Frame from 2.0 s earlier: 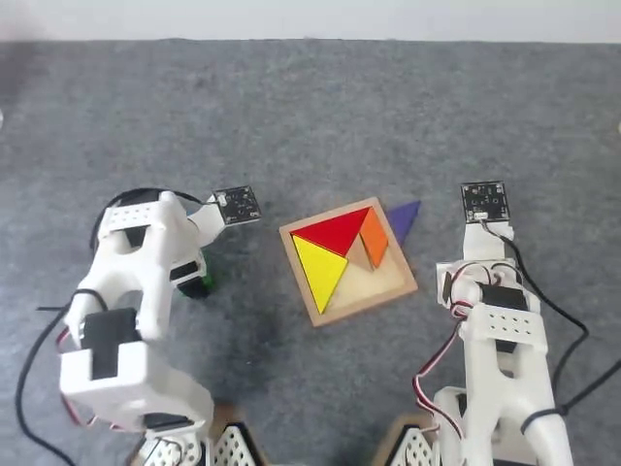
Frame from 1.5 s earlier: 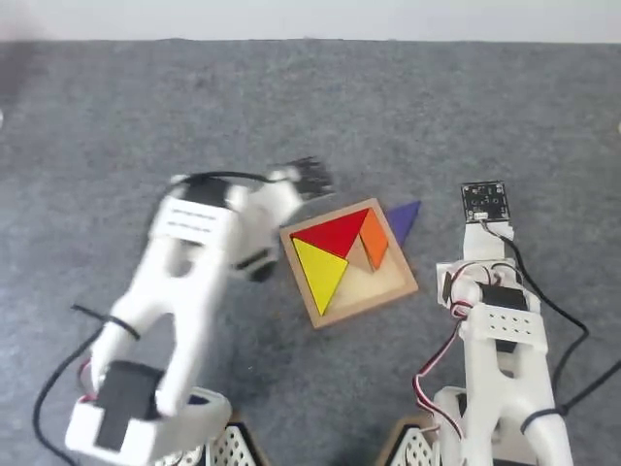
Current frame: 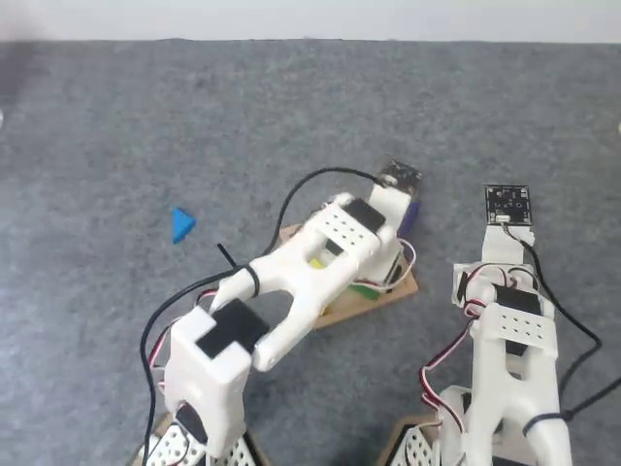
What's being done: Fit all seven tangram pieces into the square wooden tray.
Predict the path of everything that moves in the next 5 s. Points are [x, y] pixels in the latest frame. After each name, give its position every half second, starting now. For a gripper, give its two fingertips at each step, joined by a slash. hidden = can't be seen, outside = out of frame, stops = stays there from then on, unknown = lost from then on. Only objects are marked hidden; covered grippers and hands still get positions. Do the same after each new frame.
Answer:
small blue triangle tangram piece: [181, 224] [181, 224] [181, 224] [181, 224] [181, 224] [181, 224] [181, 224] [181, 225] [173, 228] [164, 227] [167, 223]
left gripper: [382, 284]/[353, 268] [379, 293]/[350, 275] [379, 299]/[346, 275] [374, 297]/[338, 269] [363, 298]/[330, 273] [347, 285]/[313, 263] [265, 244]/[223, 232] [205, 223]/[165, 220] [189, 222]/[160, 222] [184, 223]/[161, 222] [195, 227]/[166, 223]

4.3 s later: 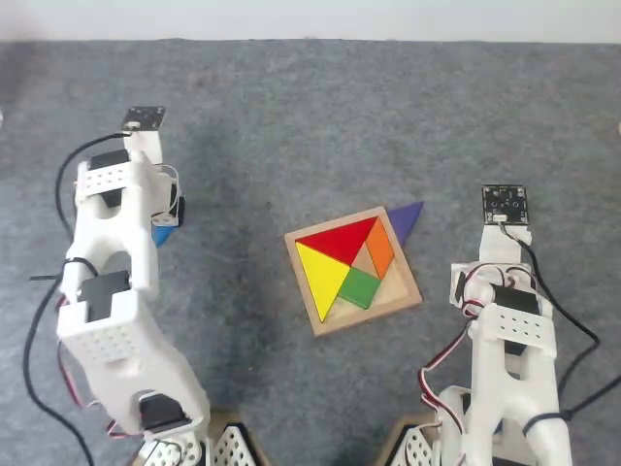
small blue triangle tangram piece: [163, 229] [166, 223] [169, 223] [171, 224] [172, 225] [172, 224] [169, 224] [157, 232] [151, 246] [146, 259] [146, 259]
left gripper: [180, 222]/[158, 222] [194, 226]/[166, 221] [192, 232]/[162, 227] [188, 237]/[157, 234] [191, 226]/[158, 229] [193, 221]/[160, 226] [190, 216]/[160, 218] [173, 218]/[152, 216] [149, 244]/[129, 231] [127, 269]/[108, 245] [138, 287]/[124, 250]

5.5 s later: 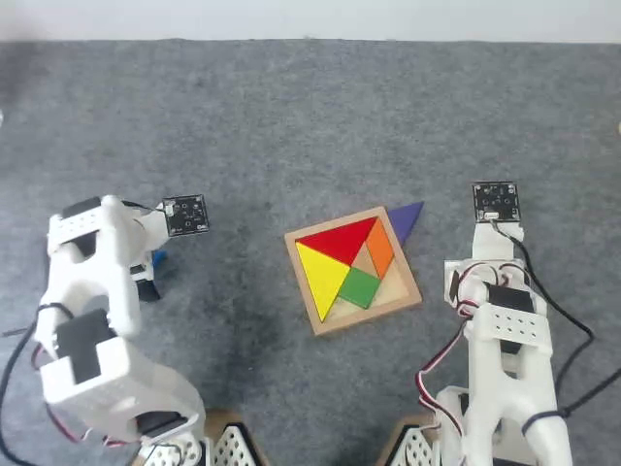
left gripper: [153, 299]/[143, 255] [146, 290]/[138, 252] [140, 275]/[135, 249] [156, 276]/[148, 248] [161, 269]/[146, 244] [159, 274]/[142, 244] [156, 279]/[139, 245] [156, 281]/[139, 247] [153, 274]/[140, 246] [156, 269]/[144, 243] [175, 257]/[161, 236]

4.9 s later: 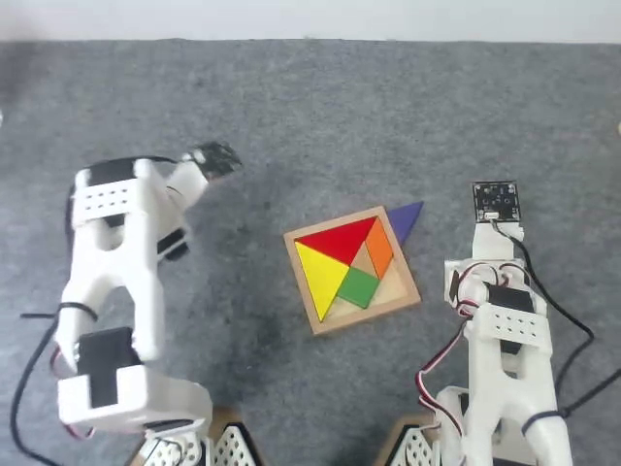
left gripper: [180, 256]/[167, 236] [152, 261]/[136, 237] [150, 267]/[136, 243] [152, 271]/[136, 244] [152, 275]/[137, 246] [149, 267]/[136, 242] [150, 265]/[134, 239] [154, 273]/[134, 243] [153, 272]/[135, 245] [150, 264]/[135, 241] [149, 259]/[135, 237]

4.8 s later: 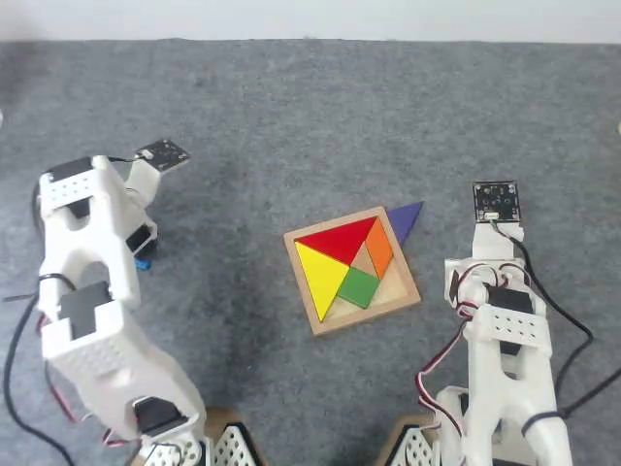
small blue triangle tangram piece: [142, 257] [142, 255] [146, 252] [167, 245] [188, 244] [209, 244] [220, 243] [225, 237] [233, 232] [245, 235] [250, 242]
left gripper: [148, 255]/[135, 235] [150, 266]/[134, 240] [154, 270]/[138, 243] [173, 257]/[159, 236] [201, 254]/[179, 237] [229, 251]/[198, 238] [242, 248]/[210, 236] [242, 240]/[215, 230] [248, 233]/[225, 224] [262, 241]/[238, 228] [273, 253]/[244, 235]

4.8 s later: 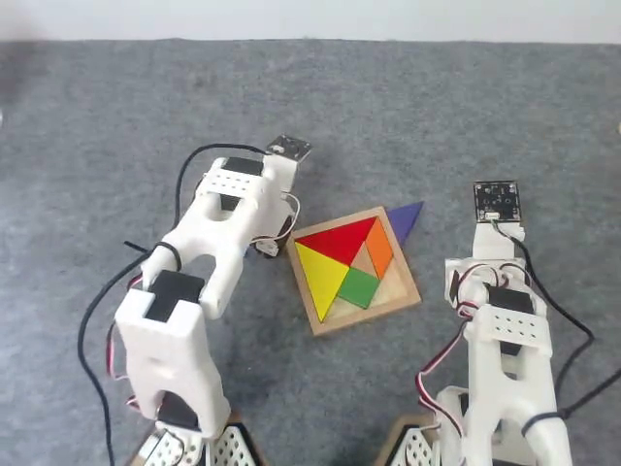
small blue triangle tangram piece: [252, 242] [245, 242] [245, 242] [245, 242] [245, 242] [248, 242] [254, 237] [298, 282] [333, 313] [338, 312] [339, 312]
left gripper: [272, 253]/[244, 237] [276, 251]/[243, 233] [256, 257]/[228, 234] [260, 241]/[230, 222] [263, 247]/[235, 229] [261, 248]/[239, 233] [267, 242]/[245, 227] [309, 290]/[291, 273] [343, 325]/[330, 304] [348, 321]/[335, 299] [349, 314]/[334, 292]

